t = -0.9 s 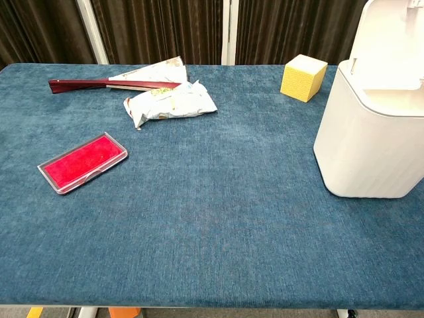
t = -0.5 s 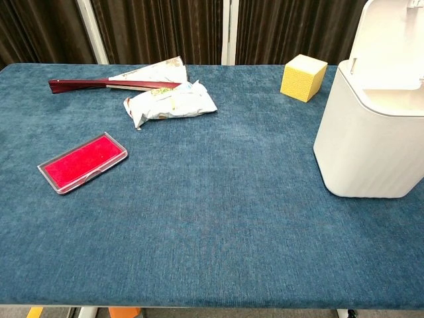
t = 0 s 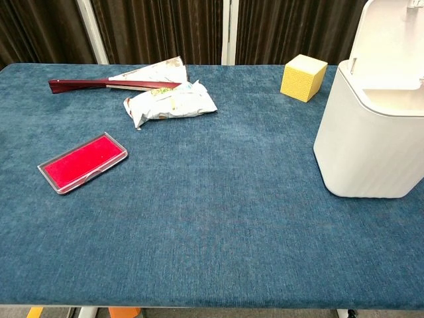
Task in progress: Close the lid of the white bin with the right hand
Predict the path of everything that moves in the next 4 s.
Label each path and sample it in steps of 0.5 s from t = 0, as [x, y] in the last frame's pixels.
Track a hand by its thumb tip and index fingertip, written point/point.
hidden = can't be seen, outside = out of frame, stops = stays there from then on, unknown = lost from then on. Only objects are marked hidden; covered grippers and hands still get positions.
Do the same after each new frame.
white bin lid: [391, 42] [391, 42] [391, 42] [391, 42] [394, 55] [392, 86] stops
black robot hand: outside outside outside outside [395, 41]/[391, 28] [396, 75]/[401, 90] [407, 82]/[398, 92] [412, 86]/[400, 95] outside

